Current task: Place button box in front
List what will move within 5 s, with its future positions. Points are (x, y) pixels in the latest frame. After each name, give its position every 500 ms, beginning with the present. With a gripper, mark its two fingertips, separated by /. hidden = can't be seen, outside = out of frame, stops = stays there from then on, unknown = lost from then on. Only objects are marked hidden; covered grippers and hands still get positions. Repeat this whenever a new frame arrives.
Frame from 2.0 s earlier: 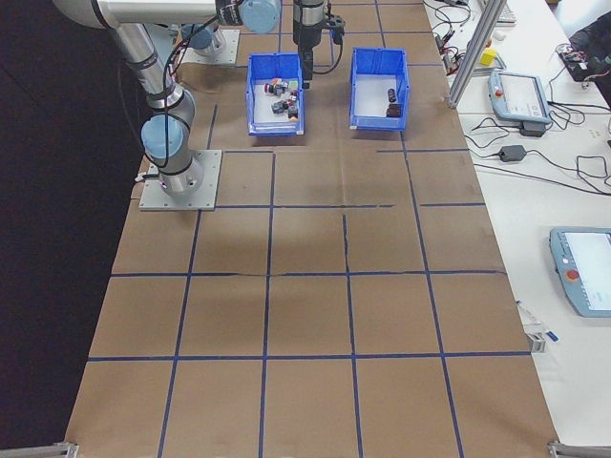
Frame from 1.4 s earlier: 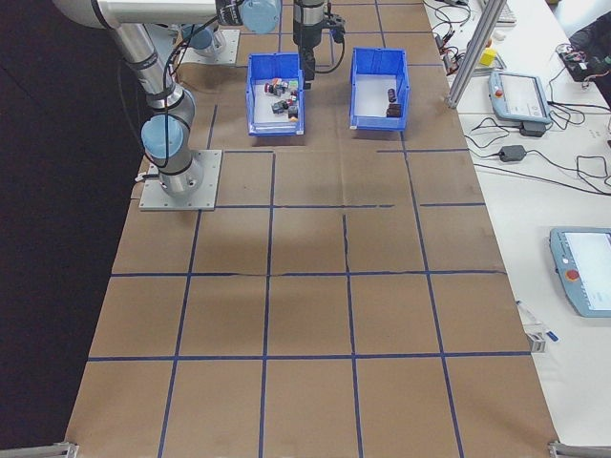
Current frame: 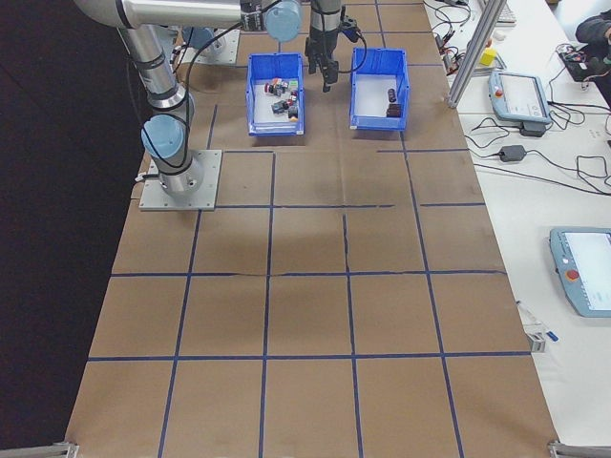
blue bin with buttons: (276, 94) (276, 94) (276, 94) (276, 94) (276, 94) (276, 94) (277, 93) (280, 89) (285, 85) (313, 78) (341, 71)
blue bin with dark cylinders: (379, 90) (379, 90) (379, 90) (379, 90) (379, 90) (379, 90) (381, 91) (388, 95) (393, 100) (380, 123) (367, 147)
robot's left gripper: outside outside/(312, 3) (265, 22)/(286, 25) (239, 48)/(262, 48) (236, 68)/(259, 68) (239, 82)/(260, 81) (253, 86)/(255, 86) (254, 89)/(254, 89) (263, 81)/(263, 81) (286, 63)/(286, 63) (313, 55)/(313, 55)
robot's right gripper: (313, 75)/(327, 92) (330, 71)/(353, 81) (332, 63)/(357, 67) (334, 56)/(358, 57) (338, 63)/(361, 63) (342, 72)/(362, 72) (351, 76)/(353, 76) (360, 70)/(362, 70) (374, 77)/(375, 77) (376, 100)/(377, 100) (354, 133)/(354, 133)

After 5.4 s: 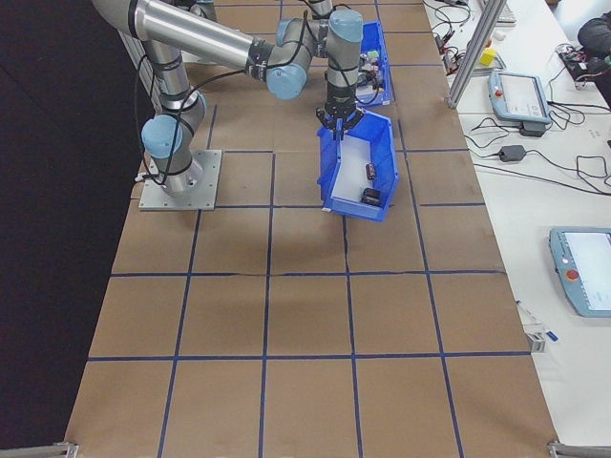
blue bin with buttons: (363, 66) (368, 79) (373, 88) (376, 89) (380, 89) (377, 91) stops
blue bin with dark cylinders: (357, 165) (354, 167) (351, 168) (351, 168) (351, 168) (341, 167) (331, 166) (315, 159) (304, 144) (297, 125) (296, 112)
robot's left gripper: (333, 63)/(333, 63) (345, 80)/(345, 80) (347, 86)/(347, 86) (350, 86)/(350, 86) (344, 87)/(361, 83) (338, 82)/(360, 77) (318, 45)/(340, 47) outside/(323, 6) outside outside outside
robot's right gripper: (338, 139)/(339, 139) (331, 141)/(332, 141) (331, 141)/(332, 141) (331, 141)/(331, 141) (331, 141)/(331, 141) (328, 141)/(329, 141) (313, 141)/(314, 141) (296, 135)/(297, 136) (283, 119)/(284, 119) (277, 100)/(278, 100) (277, 87)/(278, 87)

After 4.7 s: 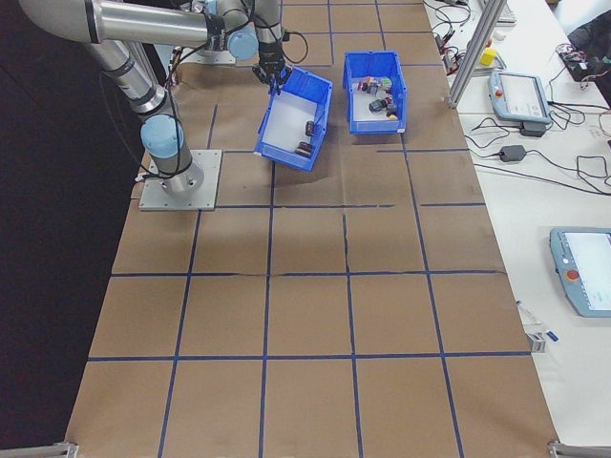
blue bin with dark cylinders: (294, 118) (297, 109) (300, 99) (299, 98) (297, 100) (295, 103) stops
robot's right gripper: (276, 95)/(277, 95) (276, 83)/(277, 83) (279, 77)/(280, 77) (282, 76)/(283, 76) (279, 80)/(283, 79) (261, 85)/(283, 82) (262, 79)/(285, 77) (269, 68)/(293, 66) (291, 71)/(313, 76) (304, 66)/(314, 83) (310, 67)/(310, 86)

